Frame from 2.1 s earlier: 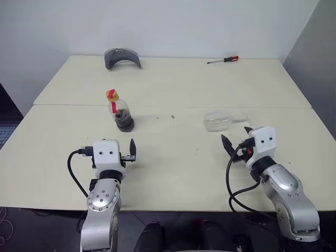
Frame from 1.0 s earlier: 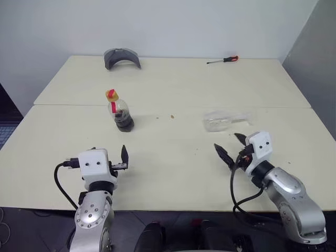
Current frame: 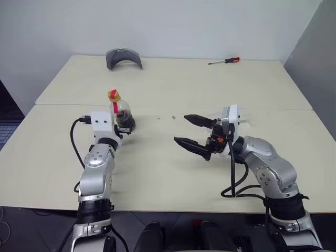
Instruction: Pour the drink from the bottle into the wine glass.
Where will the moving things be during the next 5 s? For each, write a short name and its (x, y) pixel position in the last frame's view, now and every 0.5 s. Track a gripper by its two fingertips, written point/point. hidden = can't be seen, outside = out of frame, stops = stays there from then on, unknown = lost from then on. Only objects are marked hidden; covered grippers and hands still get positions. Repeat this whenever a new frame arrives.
plastic bottle of dark drink: (121, 113) (123, 113) (135, 113) (151, 114) (158, 112) (163, 113) (163, 112) (161, 115) (161, 116) (163, 116) (164, 129)
yellow bottle cap with red tape: (113, 96) (116, 95) (130, 94) (149, 93) (157, 91) (164, 92) (164, 90) (160, 90) (158, 90) (160, 90) (162, 101)
left gripper: (105, 116)/(130, 115) (114, 110)/(134, 109) (129, 107)/(146, 109) (147, 106)/(162, 111) (154, 106)/(168, 111) (160, 106)/(173, 112) (160, 106)/(174, 111) (160, 108)/(172, 114) (163, 109)/(174, 116) (166, 109)/(176, 116) (169, 121)/(179, 129)
right gripper: (174, 138)/(184, 117) (173, 132)/(185, 112) (163, 117)/(176, 98) (148, 100)/(162, 81) (145, 98)/(158, 81) (147, 92)/(159, 84) (149, 89)/(155, 85) (146, 92)/(152, 82) (146, 97)/(153, 80) (141, 89)/(150, 75) (142, 100)/(142, 91)

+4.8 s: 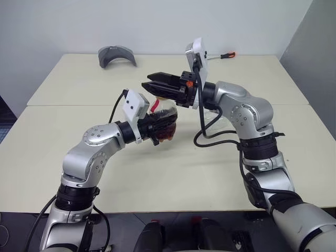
plastic bottle of dark drink: (164, 117) (164, 146) (155, 138) (160, 117) (160, 118) (159, 117) (158, 116) (158, 116) (158, 131) (158, 146) (158, 142)
yellow bottle cap with red tape: (161, 90) (162, 116) (151, 108) (156, 89) (155, 90) (154, 89) (154, 88) (153, 87) (172, 96) (191, 105) (219, 135)
left gripper: (167, 109)/(177, 116) (173, 139)/(181, 149) (161, 129)/(172, 137) (163, 111)/(174, 118) (163, 111)/(174, 118) (162, 110)/(173, 117) (162, 110)/(173, 116) (162, 109)/(173, 116) (164, 125)/(173, 132) (166, 140)/(174, 148) (163, 134)/(174, 142)
right gripper: (141, 85)/(147, 77) (142, 124)/(135, 112) (170, 111)/(164, 91) (144, 90)/(151, 71) (150, 90)/(157, 69) (147, 88)/(153, 71) (145, 86)/(149, 73) (144, 86)/(145, 77) (164, 97)/(164, 88) (185, 109)/(183, 99) (212, 136)/(216, 130)

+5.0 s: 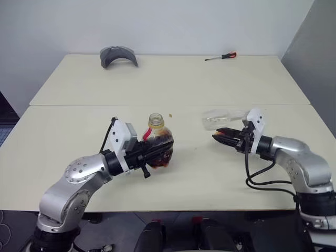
plastic bottle of dark drink: (158, 142) (167, 133) (149, 127) (108, 114) (104, 110) (109, 114) (104, 116) (108, 115) (106, 116) stops
yellow bottle cap with red tape: (219, 135) (225, 145) (225, 145) hidden hidden hidden hidden hidden (222, 145) stops
left gripper: (163, 134)/(174, 142) (170, 128)/(182, 135) (149, 120)/(162, 126) (100, 110)/(115, 110) (94, 106)/(111, 105) (98, 110)/(115, 109) (94, 119)/(119, 121) (99, 146)/(124, 151) (160, 147)/(171, 172) (164, 142)/(175, 167) (169, 138)/(179, 162)
right gripper: (212, 136)/(216, 130) (219, 143)/(226, 141) (199, 143)/(211, 129) (151, 126)/(165, 110) (144, 125)/(159, 109) (145, 125)/(162, 110) (144, 123)/(160, 107) (159, 131)/(173, 114) (222, 133)/(232, 111) (228, 129)/(234, 107) (233, 126)/(236, 103)

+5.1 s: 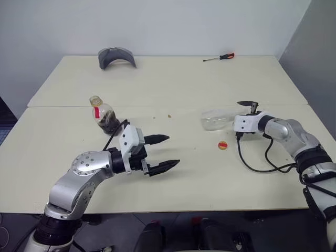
clear wine glass: (222, 119) (222, 119) (223, 115) (202, 112) (180, 110) (159, 108) (160, 112) (158, 111) (161, 108) (155, 110) (159, 111)
left gripper: (170, 137)/(180, 161) (171, 135)/(182, 158) (172, 135)/(183, 157) (150, 145)/(167, 162) (123, 156)/(147, 165) (95, 166)/(127, 167) (97, 169)/(127, 171) (98, 167)/(127, 170) (100, 162)/(129, 165) (103, 156)/(132, 160) (102, 154)/(131, 156)
right gripper: (235, 125)/(237, 102) (229, 122)/(231, 100) (229, 115)/(232, 109) (208, 115)/(210, 111) (183, 117)/(186, 114) (158, 119)/(161, 117) (158, 123)/(161, 121) (154, 123)/(158, 121) (158, 119)/(161, 117) (154, 121)/(158, 119) (154, 123)/(159, 121)

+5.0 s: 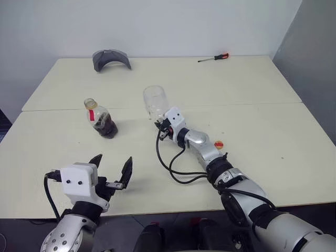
plastic bottle of dark drink: (101, 119) (102, 118) (103, 118) (105, 117) (107, 117) (107, 117) (107, 117) (108, 116) (109, 114) (118, 70) (129, 69)
clear wine glass: (159, 111) (161, 112) (162, 112) (164, 112) (166, 112) (166, 112) (166, 112) (166, 112) (166, 112) (166, 112) (163, 110)
left gripper: (102, 154)/(131, 156) (102, 152)/(131, 155) (100, 151)/(130, 154) (93, 144)/(121, 145) (79, 136)/(107, 135) (86, 117)/(111, 123) (97, 112)/(120, 116) (101, 109)/(119, 112) (102, 108)/(118, 110) (116, 68)/(130, 74) (131, 61)/(138, 78)
right gripper: (154, 123)/(159, 121) (161, 127)/(170, 121) (169, 133)/(183, 122) (177, 146)/(188, 128) (176, 164)/(183, 138) (177, 164)/(184, 138) (175, 148)/(184, 123) (175, 146)/(185, 122) (174, 143)/(185, 120) (173, 103)/(185, 82) (169, 102)/(181, 82)

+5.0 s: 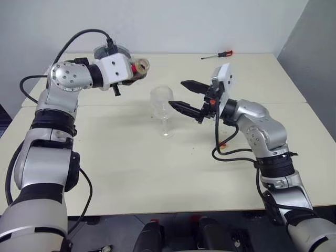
plastic bottle of dark drink: (129, 69) (129, 77) (135, 75) (140, 72) (142, 68) (142, 65) (138, 65) (138, 62) (138, 59) (140, 57) (143, 57)
left gripper: (131, 61)/(138, 78) (131, 67)/(134, 85) (137, 65)/(136, 83) (142, 62)/(137, 80) (144, 59)/(136, 77) (143, 56)/(135, 74) (140, 55)/(130, 72) (139, 53)/(129, 69) (140, 50)/(130, 67) (141, 49)/(133, 66) (142, 49)/(138, 67)
right gripper: (169, 102)/(181, 82) (163, 100)/(176, 81) (163, 101)/(176, 81) (163, 99)/(176, 80) (162, 97)/(176, 78) stops

